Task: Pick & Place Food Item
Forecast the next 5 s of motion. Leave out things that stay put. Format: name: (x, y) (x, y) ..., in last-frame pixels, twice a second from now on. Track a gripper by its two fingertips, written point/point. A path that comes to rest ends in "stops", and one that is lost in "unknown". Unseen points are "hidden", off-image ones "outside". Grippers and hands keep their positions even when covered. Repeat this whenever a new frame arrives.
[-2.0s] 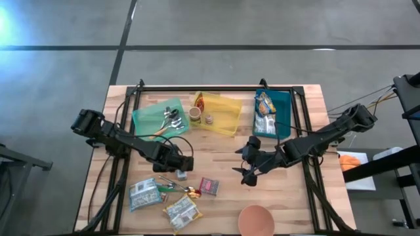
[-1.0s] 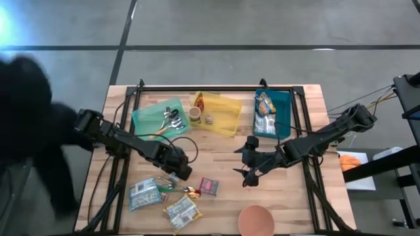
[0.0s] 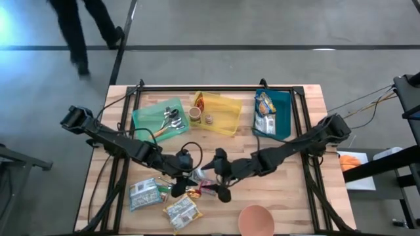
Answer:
white-capped spice jar: (198, 175) (197, 181) (196, 184) (196, 185) (197, 185) (197, 184) (197, 181) (200, 169) (208, 139) (217, 120) (224, 103)
robot's left gripper: (198, 176)/(197, 184) (196, 183)/(195, 192) (196, 187)/(194, 196) (197, 187)/(195, 196) (198, 185)/(196, 195) (199, 185)/(197, 194) (200, 180)/(198, 194) (190, 172)/(186, 190) (171, 161)/(168, 179) (162, 157)/(160, 175) (163, 155)/(161, 173)
robot's right gripper: (201, 187)/(201, 170) (198, 183)/(199, 166) (197, 188)/(197, 171) (197, 189)/(196, 172) (198, 193)/(196, 175) (197, 188)/(196, 178) (196, 186)/(196, 176) (198, 175)/(199, 166) (205, 136)/(209, 129) (220, 104)/(226, 100) (219, 99)/(225, 96)

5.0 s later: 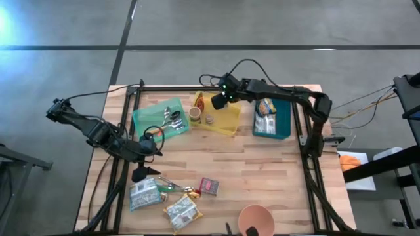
white-capped spice jar: (224, 103) (214, 104) (209, 104) (209, 105) (210, 105) (211, 104) (213, 103) hidden (213, 102) stops
robot's left gripper: (163, 155)/(160, 173) (163, 154)/(161, 172) (162, 155)/(161, 173) (161, 157)/(160, 174) (161, 157)/(160, 174) (161, 157)/(160, 174) (161, 157)/(160, 174) (166, 158)/(164, 175) (168, 158)/(167, 175) (168, 160)/(167, 176) (159, 168)/(155, 185)
robot's right gripper: (219, 99)/(226, 96) (208, 98)/(214, 94) (204, 97)/(210, 94) (204, 99)/(210, 95) (205, 100)/(212, 97) (208, 102)/(216, 98) (208, 99)/(216, 95) (218, 108)/(225, 101) (222, 133)/(228, 123) (218, 163)/(223, 152) (212, 173)/(217, 162)

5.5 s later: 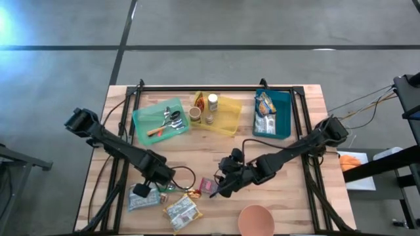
light blue snack bag: (144, 195) (143, 196) (142, 196) (145, 194) (150, 188) (155, 181) (163, 177) (167, 174) (173, 168) (180, 163) (181, 161)
robot's left gripper: (157, 174)/(148, 189) (153, 180)/(148, 188) (150, 184)/(150, 184) (149, 181)/(149, 182) (152, 176)/(152, 176) (151, 171)/(151, 171) (156, 167)/(156, 167) (161, 164)/(161, 164) (167, 162)/(167, 162) (173, 156)/(173, 156) (175, 155)/(175, 155)
robot's right gripper: (214, 175)/(219, 165) (214, 177)/(218, 166) (214, 177)/(219, 167) (208, 181)/(212, 171) (207, 179)/(211, 169) (204, 182)/(207, 171) (204, 174)/(208, 163) (203, 174)/(208, 163) (202, 175)/(207, 163) (198, 176)/(204, 159) (186, 180)/(192, 163)

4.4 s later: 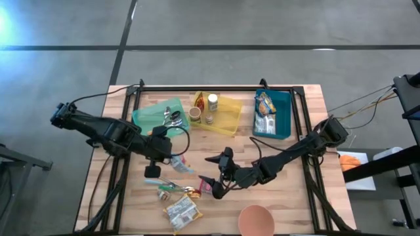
light blue snack bag: (179, 163) (181, 161) (182, 162) (182, 162) (181, 163) (180, 163) (191, 154) (201, 145) (212, 136) (235, 125) (259, 115)
robot's left gripper: (172, 157)/(172, 157) (175, 154)/(175, 154) (175, 155)/(175, 155) (176, 156)/(176, 156) (176, 157)/(176, 157) (177, 157)/(177, 157) (178, 154)/(178, 159) (176, 149)/(174, 163) (172, 144)/(171, 159) stops
robot's right gripper: (199, 176)/(205, 160) (189, 180)/(195, 163) (181, 171)/(189, 155) (183, 165)/(187, 156) (184, 162)/(185, 160) (184, 163)/(184, 163) (184, 166)/(184, 166) (188, 163)/(188, 163) (216, 135)/(216, 135) (256, 106)/(256, 106) (270, 98)/(270, 98)

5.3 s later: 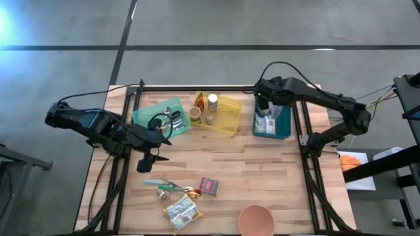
robot's right gripper: (278, 97)/(278, 97) (281, 94)/(281, 94) (270, 98)/(270, 98) (260, 102)/(260, 102) (257, 105)/(263, 101) (258, 106)/(268, 100) (255, 109)/(264, 102) (236, 149)/(242, 138) (220, 175)/(225, 163) (211, 187)/(215, 175) (209, 195)/(212, 181)

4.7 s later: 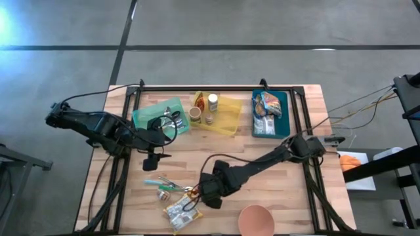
robot's right gripper: (211, 190)/(214, 177) (210, 194)/(214, 181) (212, 193)/(216, 181) (213, 194)/(216, 181) (210, 196)/(213, 183) (212, 199)/(214, 186) (209, 200)/(211, 187) (205, 196)/(209, 183) (205, 196)/(209, 183) (206, 199)/(211, 181) (207, 200)/(212, 182)

